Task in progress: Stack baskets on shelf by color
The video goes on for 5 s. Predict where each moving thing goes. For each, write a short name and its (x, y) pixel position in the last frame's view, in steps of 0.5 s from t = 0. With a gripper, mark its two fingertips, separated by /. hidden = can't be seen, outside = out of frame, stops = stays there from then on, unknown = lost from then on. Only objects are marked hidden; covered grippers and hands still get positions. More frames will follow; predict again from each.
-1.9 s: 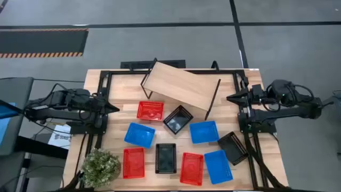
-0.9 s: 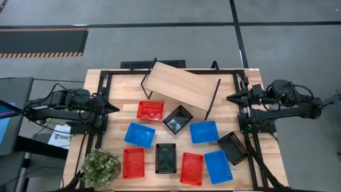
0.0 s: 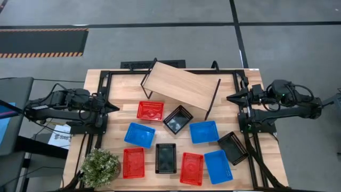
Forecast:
robot's left gripper: (120, 108)/(120, 108) (123, 102)/(123, 102) (120, 114)/(120, 114) (127, 95)/(127, 95) (130, 89)/(130, 89) (107, 90)/(107, 90) (129, 112)/(129, 112) (131, 117)/(131, 117) (132, 115)/(132, 115) stops
robot's right gripper: (226, 100)/(226, 97) (226, 100)/(226, 97) (226, 100)/(226, 97) (226, 97)/(226, 95) (224, 99)/(224, 97) (228, 99)/(228, 98) (218, 116)/(217, 116) (228, 129)/(229, 129) (232, 145)/(232, 144) (228, 143)/(228, 134) (227, 140)/(226, 131)

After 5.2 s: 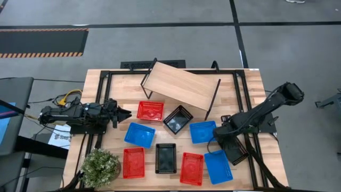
black plastic basket: (233, 148) (231, 147) (214, 124) (193, 96) (179, 79) (174, 79) (169, 79) (166, 78) (164, 78) (159, 75) (158, 74)
blue plastic basket: (218, 167) (210, 167) stops
robot's right gripper: (227, 139)/(226, 132) (233, 133)/(233, 133) (234, 132)/(234, 131) (206, 84)/(206, 84) (180, 68)/(180, 68) (174, 72)/(174, 71) (176, 69)/(178, 64) (184, 76)/(186, 73) (175, 80)/(175, 79) (170, 75)/(171, 74) (181, 81)/(181, 81)

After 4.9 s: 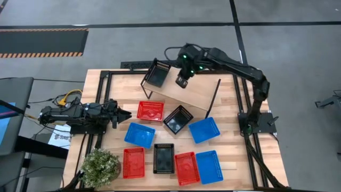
black plastic basket: (178, 119) (178, 119) (178, 119) (178, 117) (178, 116) (178, 113) (178, 117) (175, 115) (164, 84) (160, 70) (160, 68)
robot's right gripper: (178, 77)/(178, 77) (187, 124)/(189, 119) (170, 138)/(173, 134) (168, 135)/(170, 132) (168, 128)/(172, 123) (171, 126)/(172, 124) (168, 130)/(168, 130) (161, 136)/(161, 136) (157, 98)/(157, 98) (155, 73)/(155, 73) (157, 73)/(157, 73)

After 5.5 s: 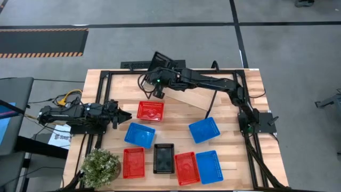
black plastic basket: (160, 65) (161, 65) (161, 66) (159, 70) (158, 72) stops
robot's right gripper: (158, 78)/(158, 78) (158, 78)/(159, 77) (158, 78)/(159, 76) (157, 80)/(159, 75) (155, 79)/(158, 72) (166, 122)/(168, 116) (165, 149)/(165, 142) (165, 148)/(165, 142) (165, 146)/(165, 140) stops

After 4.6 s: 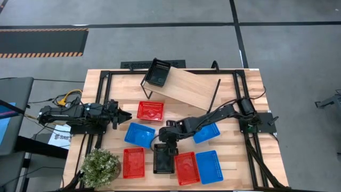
black plastic basket: (164, 158) (164, 158) (164, 158) (164, 157) (165, 154) (159, 119) (153, 74) (158, 63) (158, 66) (159, 73) (159, 75)
robot's right gripper: (165, 146)/(165, 139) (164, 145)/(163, 139) (163, 145)/(163, 139) (165, 148)/(165, 142) (168, 143)/(168, 142) (159, 108)/(159, 108) (164, 56)/(164, 55) (165, 56)/(165, 56) (165, 60)/(165, 59) (165, 60)/(166, 58) (179, 61)/(180, 59)

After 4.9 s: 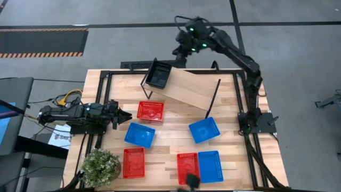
red plastic basket: (188, 169) (188, 169) (188, 169) (188, 169) (188, 169) (188, 169) (186, 164) (179, 141) (178, 116) (182, 91) (183, 83)
robot's right gripper: (172, 55)/(173, 53) (199, 103)/(200, 102) (217, 153)/(221, 150) (205, 172)/(211, 168) (185, 154)/(187, 148) (187, 159)/(187, 150) (187, 159)/(188, 156) (181, 144)/(181, 144) (186, 83)/(186, 83) (187, 77)/(187, 77) (188, 76)/(188, 75)

